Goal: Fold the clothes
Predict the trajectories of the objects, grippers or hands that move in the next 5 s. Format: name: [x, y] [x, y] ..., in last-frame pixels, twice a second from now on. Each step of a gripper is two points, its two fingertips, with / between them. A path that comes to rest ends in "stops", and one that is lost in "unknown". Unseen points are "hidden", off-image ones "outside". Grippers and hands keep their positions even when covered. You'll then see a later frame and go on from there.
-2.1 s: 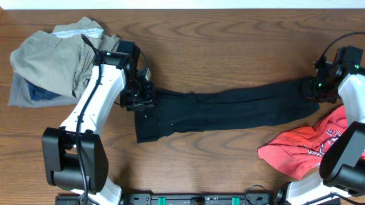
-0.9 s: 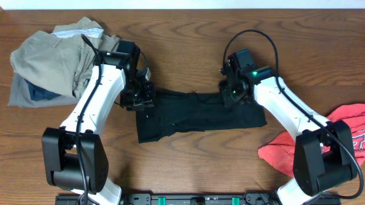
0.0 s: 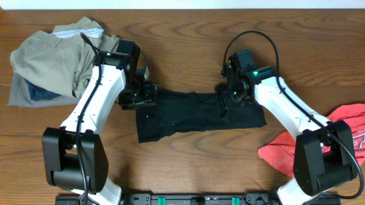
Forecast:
black garment: [198, 113] [198, 113] [198, 113] [198, 113] [190, 112] [162, 105] [179, 108] [193, 110] [194, 110] stops
robot's left gripper: [139, 107]/[157, 105] [139, 112]/[160, 110] [136, 119]/[158, 118] [147, 119]/[153, 118] [143, 120]/[143, 120] [116, 96]/[117, 96] [161, 92]/[162, 92] [194, 103]/[195, 103] [196, 102]/[197, 103] [205, 111]/[221, 117] [139, 71]/[161, 70]
robot's right gripper: [221, 103]/[233, 100] [222, 111]/[234, 108] [222, 111]/[234, 108] [223, 111]/[235, 108] [227, 111]/[239, 108] [255, 93]/[271, 93] [264, 96]/[280, 96] [264, 97]/[279, 97] [262, 97]/[278, 97] [262, 97]/[278, 97] [233, 92]/[246, 89]

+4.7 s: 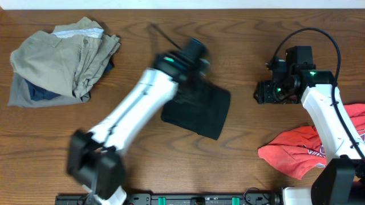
black garment: [196, 109] [196, 109] [196, 109] [192, 107] [185, 104] [109, 41] [75, 38] [65, 46] [60, 48] stops
robot's left gripper: [189, 96]/[205, 100] [142, 75]/[162, 74] [165, 92]/[180, 90] [178, 101]/[186, 100] [167, 96]/[168, 96] [96, 36]/[98, 36] [44, 42]/[45, 42] [14, 67]/[41, 53] [40, 42]/[69, 31] [112, 83]/[141, 82] [107, 102]/[137, 99]
robot's right gripper: [255, 95]/[272, 95] [219, 97]/[232, 93] [208, 108]/[220, 104] [209, 111]/[220, 107] [221, 105]/[234, 103] [240, 91]/[256, 89] [242, 95]/[258, 94] [242, 95]/[259, 94] [240, 88]/[266, 86] [267, 90]/[294, 96] [274, 97]/[304, 102]

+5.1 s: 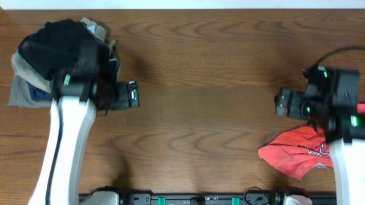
robot's left gripper: [105, 102]/[136, 98] [100, 114]/[131, 111] [100, 114]/[132, 111] [100, 114]/[132, 111] [100, 114]/[132, 111] [100, 114]/[132, 111] [100, 114]/[132, 111] [100, 114]/[132, 111] [100, 114]/[132, 111] [95, 117]/[128, 114] [99, 119]/[129, 117]
robot's right gripper: [276, 97]/[308, 101] [282, 132]/[316, 136] [281, 136]/[316, 140] [279, 135]/[315, 135] [269, 121]/[303, 119] [262, 116]/[294, 112] [263, 116]/[295, 112] [268, 115]/[300, 113] stops

